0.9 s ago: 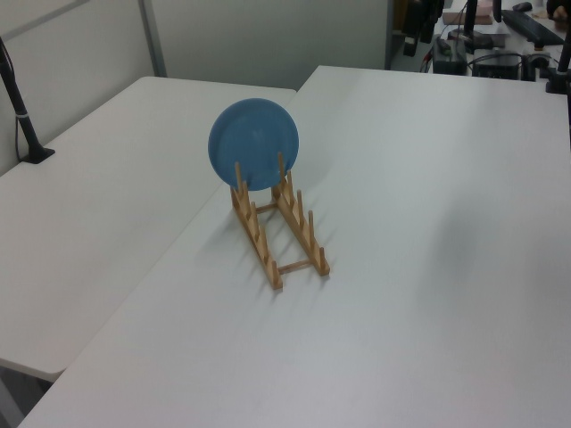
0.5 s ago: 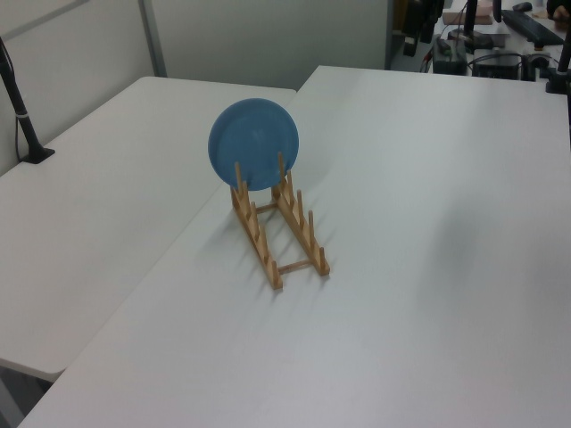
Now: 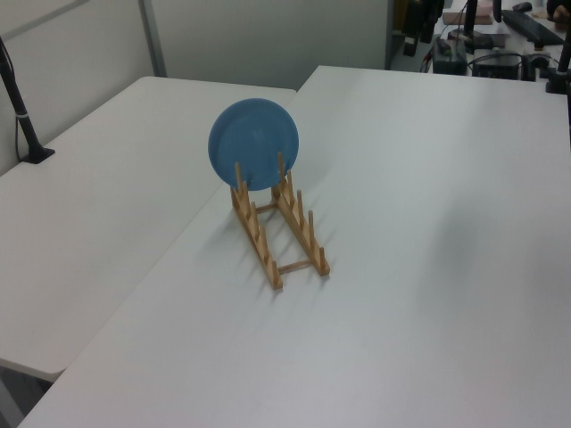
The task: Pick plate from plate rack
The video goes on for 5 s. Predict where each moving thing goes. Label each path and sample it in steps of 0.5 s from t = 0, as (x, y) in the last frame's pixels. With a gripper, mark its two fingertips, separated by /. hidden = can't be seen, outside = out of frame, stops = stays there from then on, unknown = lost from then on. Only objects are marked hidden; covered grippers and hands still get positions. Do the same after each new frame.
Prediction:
blue plate: (253, 144) (253, 144) (253, 144) (253, 144) (253, 144) (253, 144) (253, 144) (251, 138) (242, 117) (248, 92) (309, 89)
wooden plate rack: (274, 218) (274, 218) (274, 218) (274, 218) (274, 218) (274, 218) (274, 218) (271, 219) (262, 220) (258, 221) (258, 221)
gripper: (424, 43)/(408, 55) (424, 43)/(408, 55) (416, 40)/(412, 55) (375, 27)/(368, 43) (325, 51)/(310, 69) (299, 84)/(282, 102) (286, 99)/(267, 117) (274, 104)/(267, 110) (272, 104)/(270, 105) (277, 64)/(275, 65) (334, 63)/(333, 65)

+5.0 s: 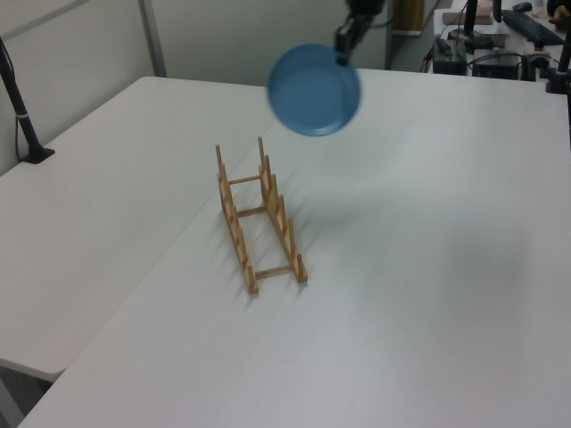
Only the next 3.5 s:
blue plate: (314, 90) (406, 107) (433, 161) (429, 182) (425, 194) stops
gripper: (339, 63)/(337, 64) (414, 77)/(414, 78) (435, 134)/(436, 135) (430, 158)/(430, 159) (429, 165)/(428, 169) (423, 122)/(417, 130) (447, 53)/(429, 59) (463, 37)/(443, 45)

